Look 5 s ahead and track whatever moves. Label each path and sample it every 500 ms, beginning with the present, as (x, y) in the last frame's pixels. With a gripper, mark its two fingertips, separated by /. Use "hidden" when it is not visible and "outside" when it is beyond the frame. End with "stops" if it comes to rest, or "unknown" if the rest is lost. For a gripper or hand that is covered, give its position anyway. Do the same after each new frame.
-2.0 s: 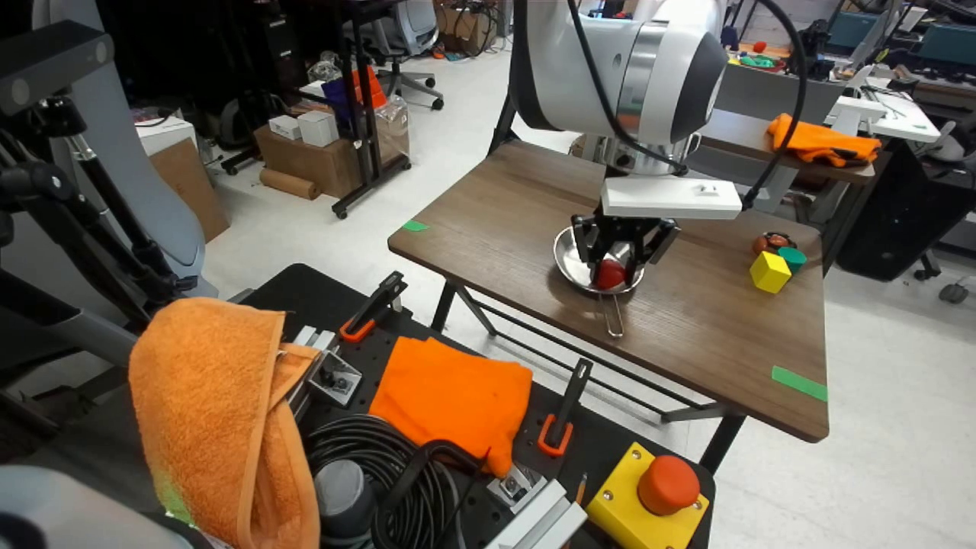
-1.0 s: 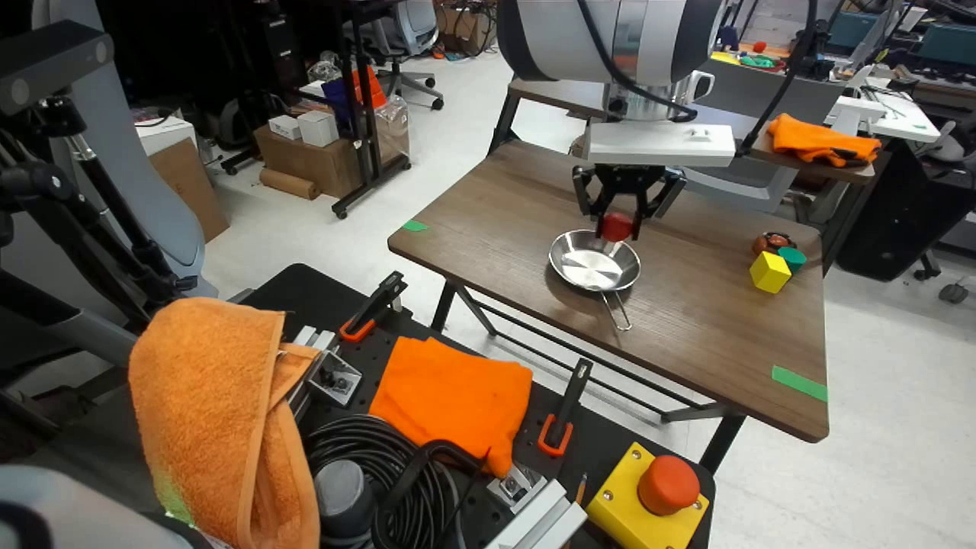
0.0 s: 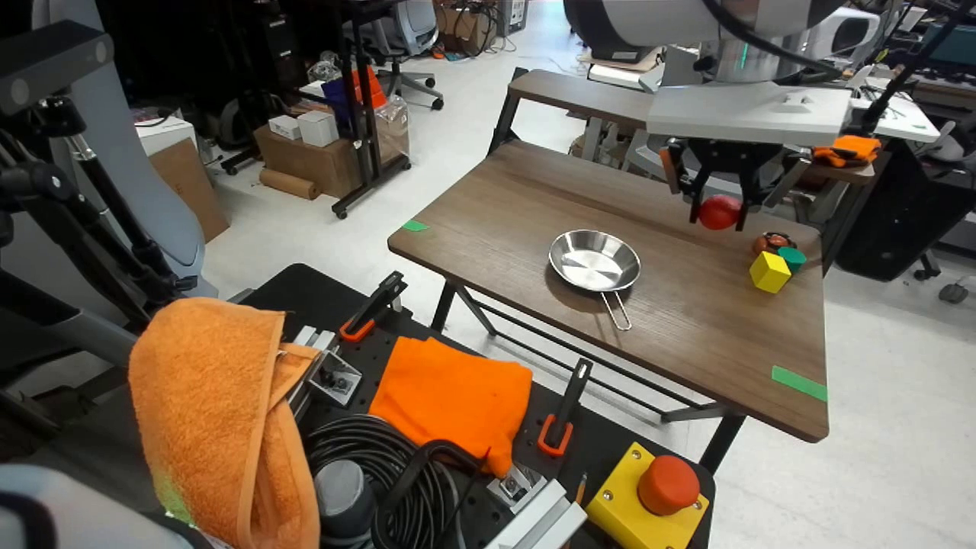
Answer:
red toy tomato: (718, 212) (748, 195) (759, 207) (810, 202) (814, 216) (818, 231) (821, 246) (824, 263) (831, 285) (827, 291) (805, 274)
gripper: (734, 225)/(695, 219) (763, 209)/(723, 200) (768, 226)/(728, 215) (825, 222)/(782, 207) (876, 246)/(831, 229) (883, 279)/(840, 261) (821, 265)/(787, 244) (826, 279)/(790, 259) (845, 308)/(806, 290) (851, 317)/(811, 300) (821, 290)/(786, 273)

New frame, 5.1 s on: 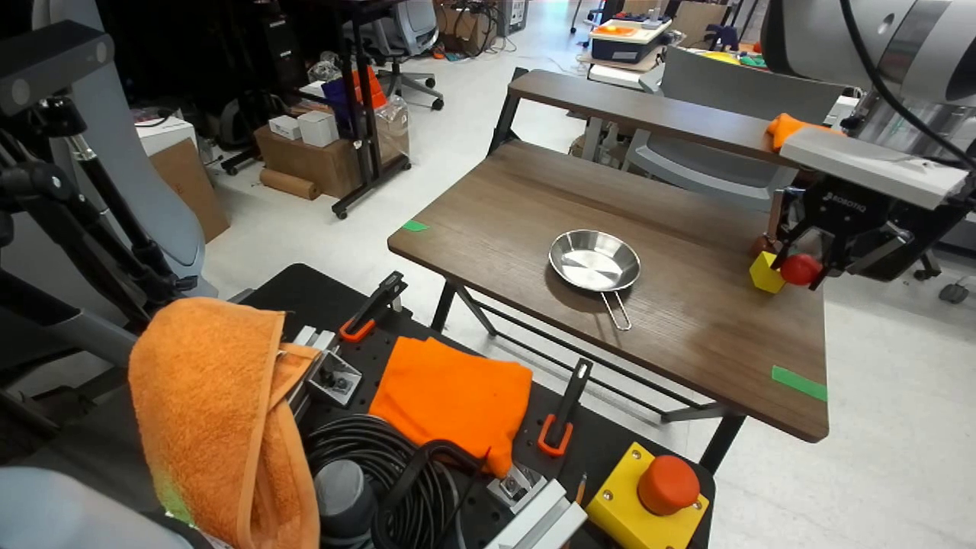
red toy tomato: (799, 270) (797, 273) (816, 299) (804, 313) (804, 319) (804, 321) (805, 323) (802, 327) (810, 327) stops
gripper: (810, 288)/(776, 271) (806, 290)/(772, 274) (829, 317)/(790, 301) (819, 331)/(780, 316) (817, 336)/(779, 321) (822, 338)/(783, 323) (821, 341)/(781, 326) (836, 341)/(771, 319) (848, 340)/(767, 312) (847, 313)/(765, 289) (838, 262)/(755, 239)

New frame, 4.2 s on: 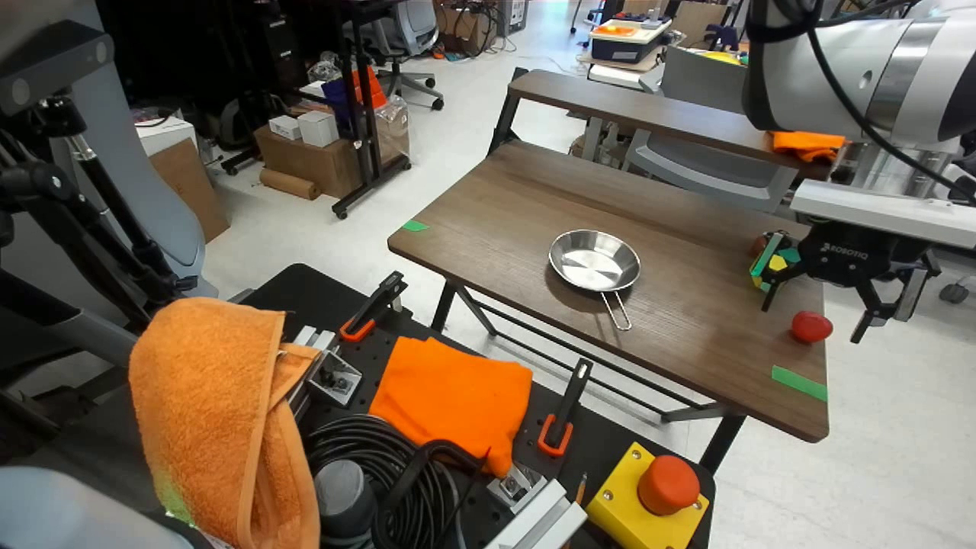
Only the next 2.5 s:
gripper: (848, 339)/(766, 312) (843, 284)/(761, 262) (823, 251)/(740, 228) (710, 212)/(634, 200) (633, 197)/(561, 188) (621, 158)/(547, 156)

